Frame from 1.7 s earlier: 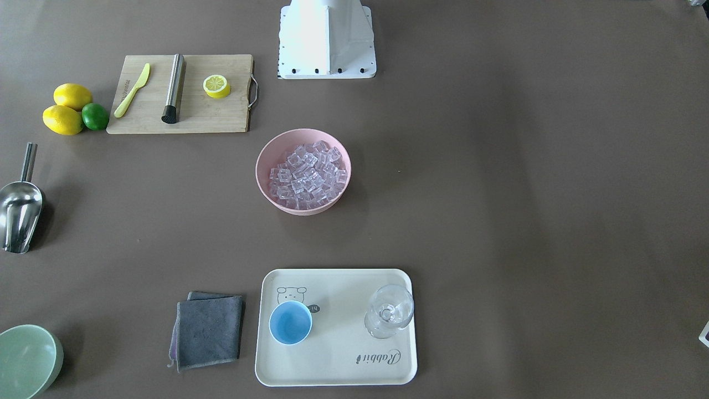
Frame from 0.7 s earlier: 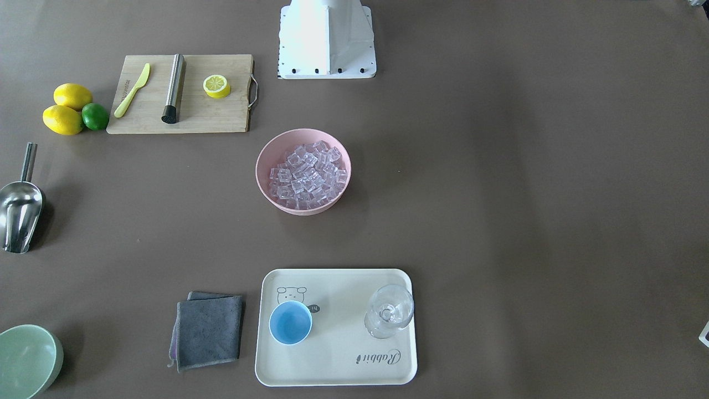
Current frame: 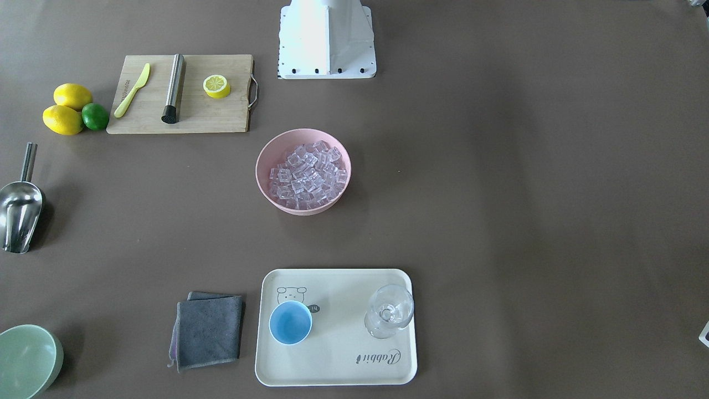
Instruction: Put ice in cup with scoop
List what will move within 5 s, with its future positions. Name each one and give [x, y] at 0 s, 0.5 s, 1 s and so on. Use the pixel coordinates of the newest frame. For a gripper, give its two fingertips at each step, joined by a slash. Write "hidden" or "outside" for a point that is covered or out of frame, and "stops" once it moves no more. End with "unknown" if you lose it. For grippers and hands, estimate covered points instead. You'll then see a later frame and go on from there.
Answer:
metal ice scoop: [21, 206] [21, 206] [21, 206] [21, 206] [21, 207] [20, 208] [22, 208] [33, 205] [44, 202] [82, 178] [135, 143]
robot's left gripper: outside outside/[705, 135] [698, 151]/[657, 137] [607, 169]/[570, 144] [480, 166]/[457, 133] [421, 162]/[410, 128] [389, 179]/[381, 146] [369, 189]/[363, 156] [368, 191]/[362, 157] [362, 199]/[355, 165] [346, 200]/[338, 167]
robot's right gripper: outside outside [9, 167]/outside [33, 164]/outside [45, 160]/[8, 165] [40, 164]/[21, 167] [36, 166]/[26, 168] [35, 151]/[25, 153] [39, 158]/[28, 163] [53, 155]/[44, 163] [67, 130]/[62, 140]

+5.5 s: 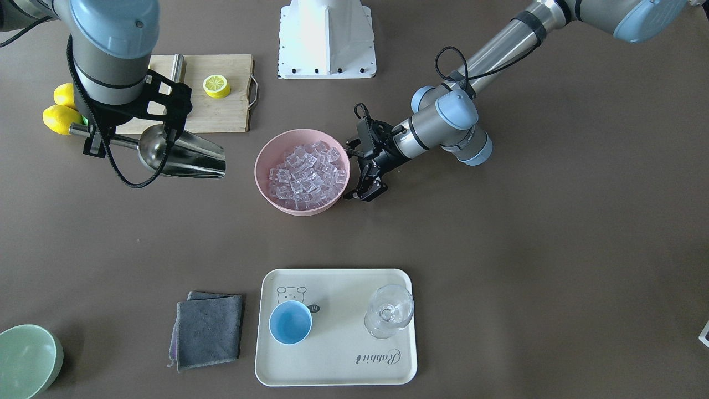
metal ice scoop: [172, 152] [200, 150] [221, 154] [238, 160] [254, 167] [264, 175] [270, 181] [265, 183] [268, 179] [271, 176] [262, 175]
robot's right gripper: [102, 137]/[99, 148] [138, 133]/[137, 144] [167, 142]/[167, 153] [185, 143]/[185, 154] [195, 149]/[195, 160] [207, 159]/[207, 170] [212, 174]/[211, 184] [208, 174]/[206, 182] [217, 181]/[215, 189] [220, 178]/[217, 186] [222, 167]/[219, 175]

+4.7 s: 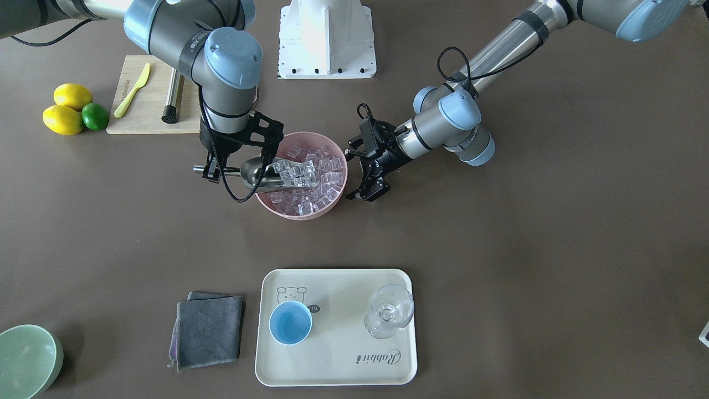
metal ice scoop: [273, 174] [253, 176] [233, 179] [209, 188] [202, 211] [209, 239] [216, 268] [226, 284] [237, 294] [245, 286] [246, 280]
robot's left gripper: [344, 201]/[336, 168] [344, 201]/[336, 168] [345, 201]/[336, 168] [358, 201]/[348, 168] [395, 189]/[380, 157] [446, 186]/[421, 158] [493, 192]/[460, 168] [512, 190]/[478, 167] [598, 187]/[556, 170] [692, 165]/[648, 159] outside
robot's right gripper: [218, 173]/[215, 181] [226, 163]/[223, 171] [201, 168]/[198, 176] [136, 188]/[128, 197] [111, 203]/[101, 212] [142, 203]/[131, 211] [177, 208]/[166, 215] [189, 231]/[178, 239] [194, 236]/[184, 244] [193, 234]/[184, 243] [192, 224]/[184, 233]

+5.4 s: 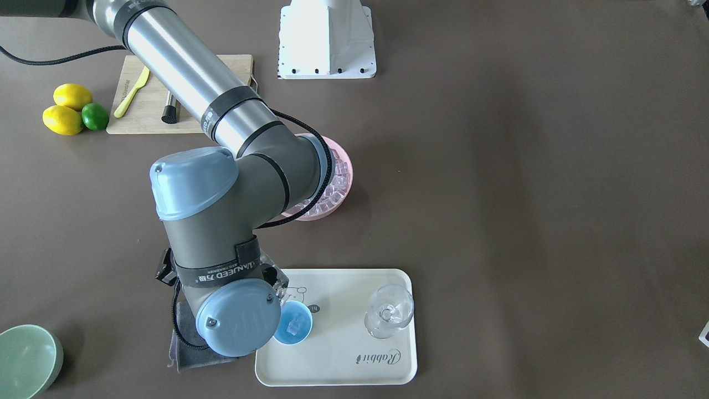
metal ice scoop: [244, 277] hidden hidden hidden [144, 268] [111, 252] [50, 223] [0, 199] hidden hidden hidden
robot's right gripper: [175, 223]/[167, 234] [170, 224]/[162, 234] [150, 231]/[142, 242] [146, 234]/[137, 245] [125, 224]/[113, 235] [57, 183]/[43, 190] [6, 164]/outside outside outside outside [18, 172]/[11, 172]

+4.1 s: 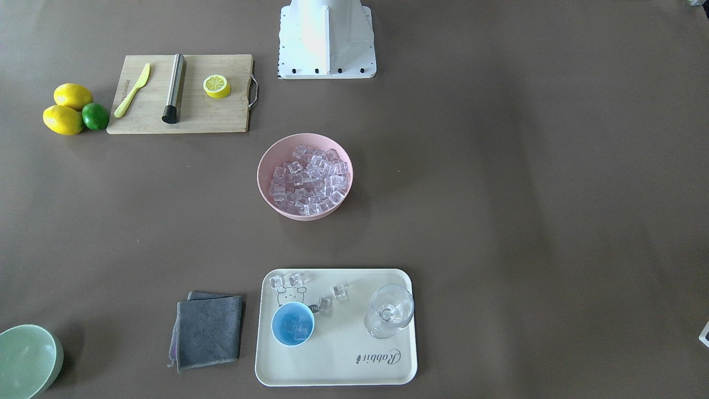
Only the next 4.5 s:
robot's right gripper: outside [1, 164]/outside [21, 172]/[14, 172] [30, 172]/[22, 172] [37, 175]/[9, 176] outside outside outside outside outside

